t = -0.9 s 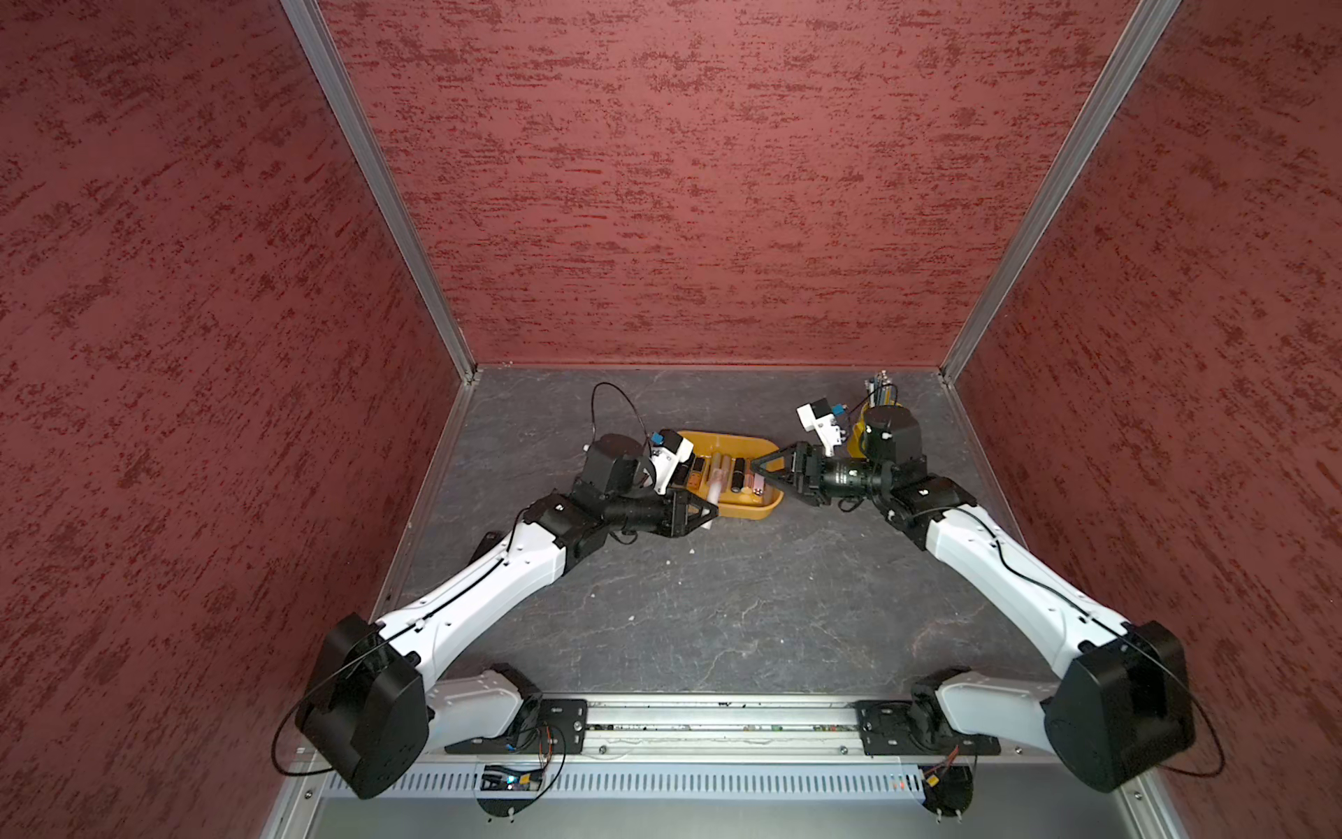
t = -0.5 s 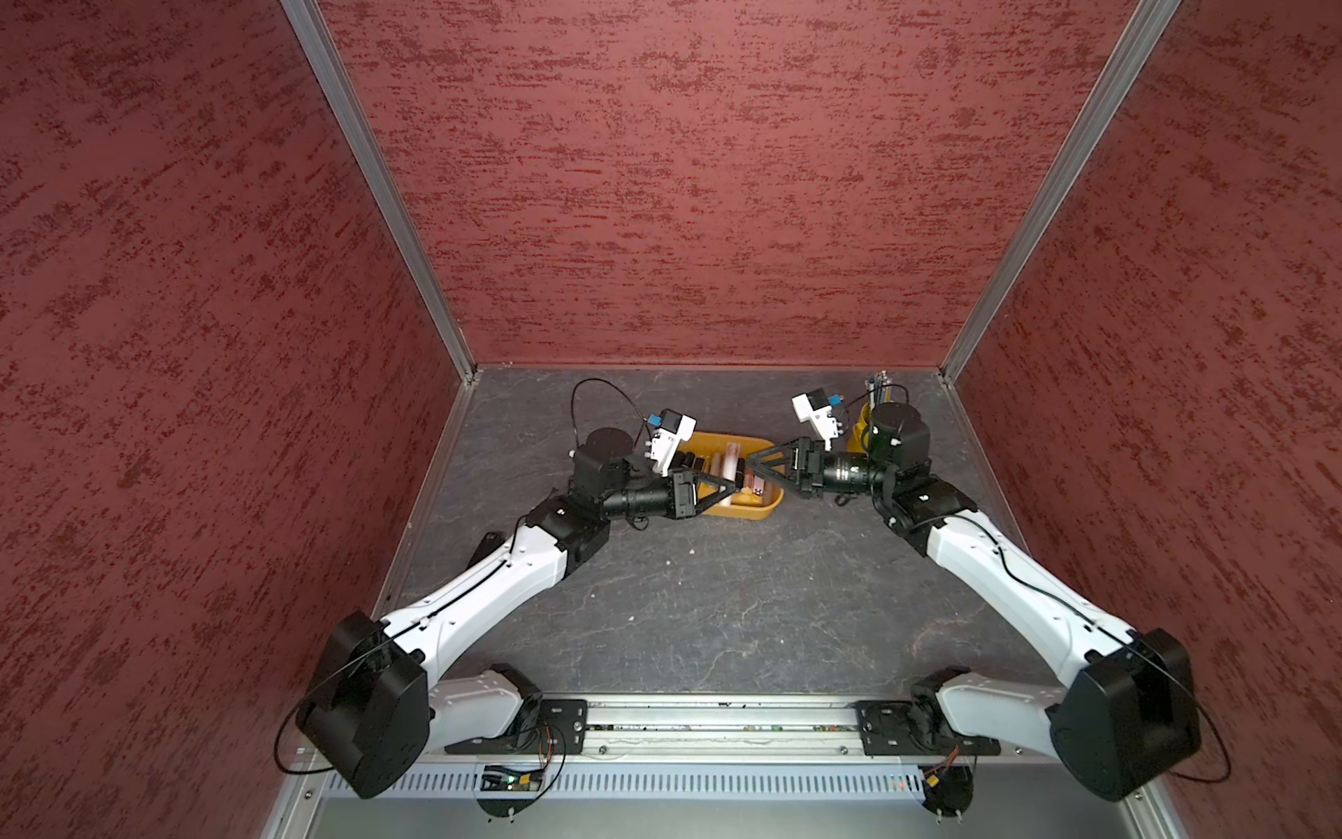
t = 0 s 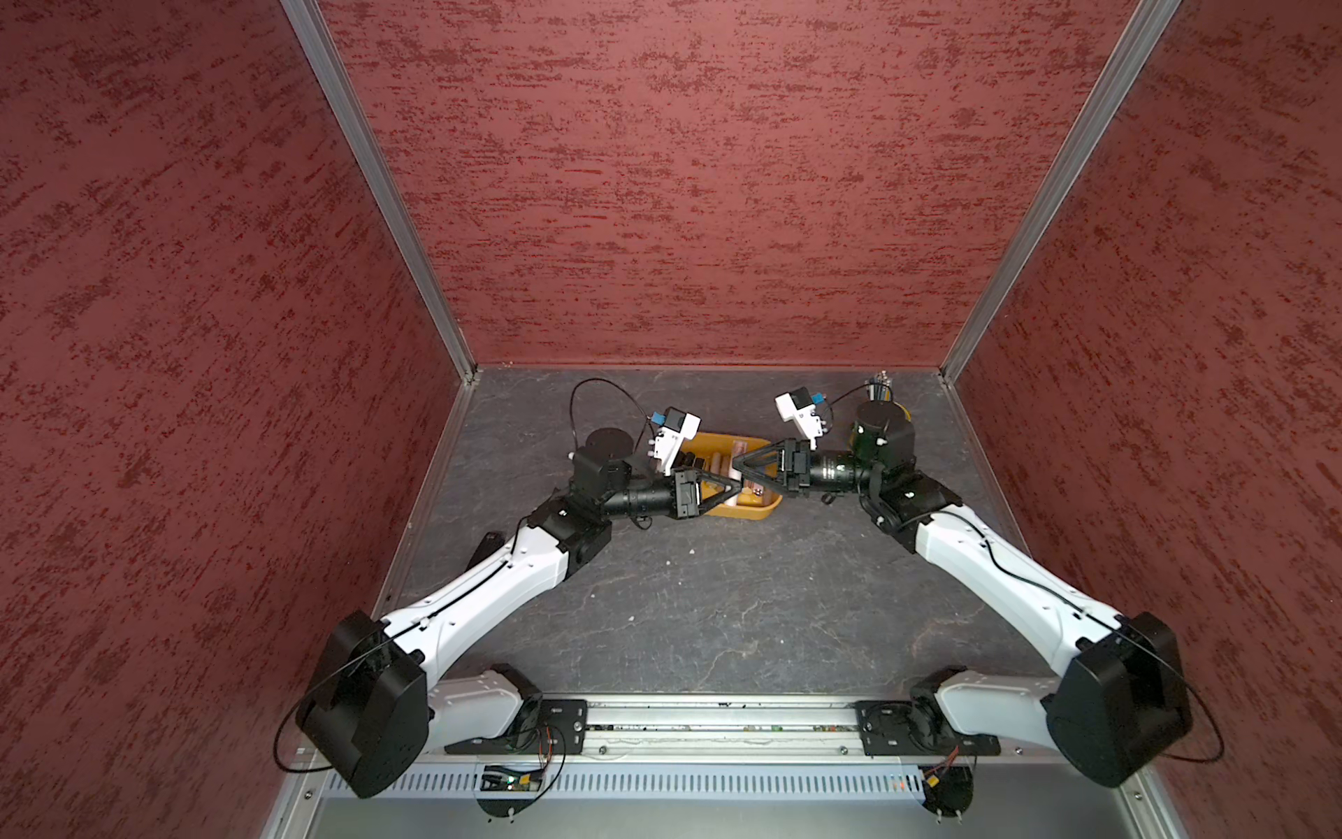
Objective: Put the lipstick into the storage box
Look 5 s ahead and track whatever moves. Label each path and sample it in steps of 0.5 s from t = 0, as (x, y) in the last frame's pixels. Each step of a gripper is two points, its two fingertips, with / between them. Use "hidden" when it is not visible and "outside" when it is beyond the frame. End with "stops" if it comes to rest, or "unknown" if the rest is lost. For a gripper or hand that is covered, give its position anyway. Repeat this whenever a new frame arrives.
robot's left gripper: (735, 487)/(739, 487) (737, 489)/(741, 490) (732, 486)/(740, 487) (698, 471)/(715, 477) (648, 489)/(680, 503) (623, 500)/(662, 515) (620, 502)/(660, 517) (613, 502)/(654, 516) (612, 502)/(653, 515) (615, 503)/(655, 513) (604, 500)/(647, 500)
robot's right gripper: (732, 464)/(737, 471) (726, 458)/(729, 463) (723, 461)/(725, 463) (723, 439)/(727, 441) (732, 457)/(739, 460) (743, 456)/(751, 458) (737, 450)/(745, 453) (733, 454)/(744, 458) (730, 454)/(748, 460) (722, 449)/(745, 457) (741, 448)/(773, 446)

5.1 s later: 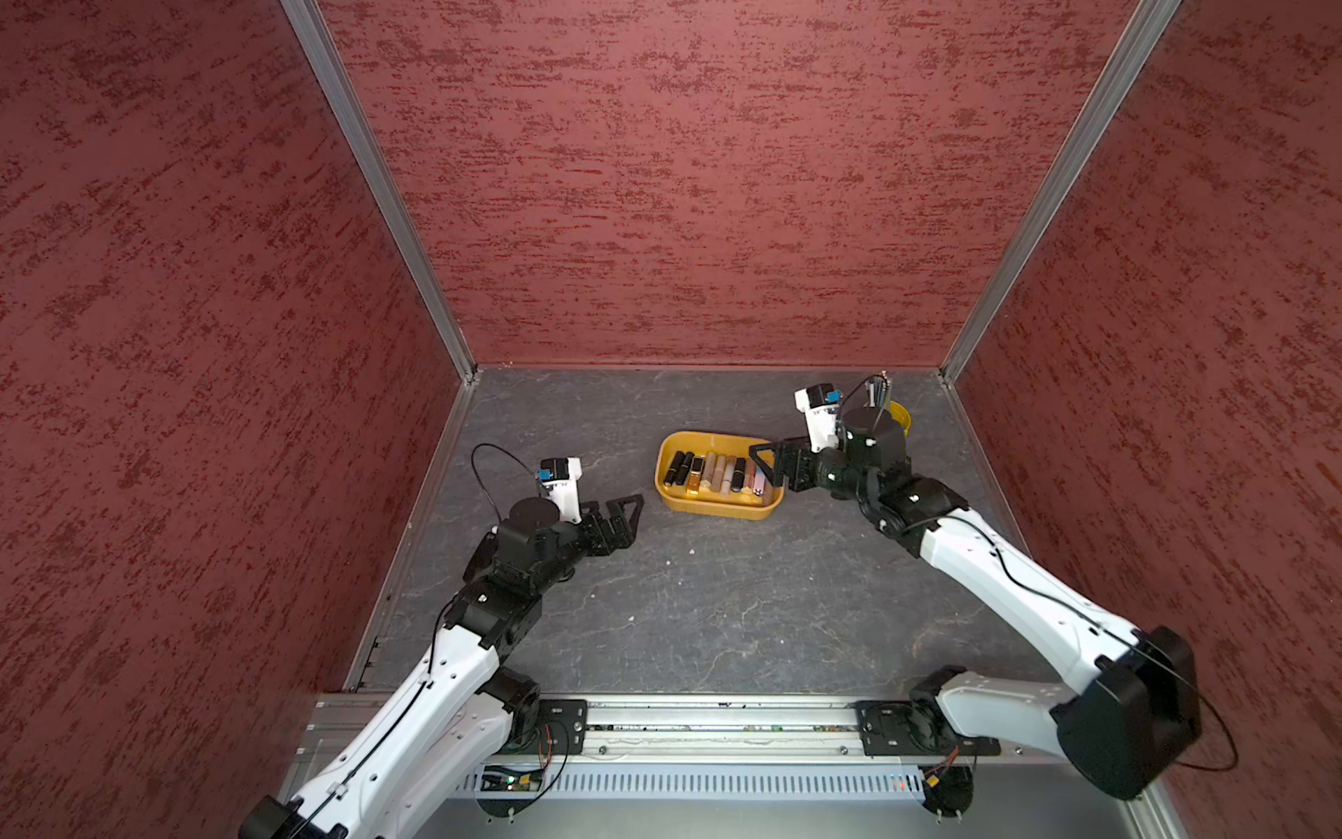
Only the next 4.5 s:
robot's left gripper: (598, 504)/(641, 499) (566, 511)/(614, 498) (534, 505)/(585, 490) (502, 491)/(554, 474) (502, 484)/(552, 471) (515, 473)/(564, 465) stops
robot's right gripper: (752, 450)/(785, 444) (808, 466)/(855, 455) (837, 468)/(885, 463) (852, 464)/(899, 464) stops

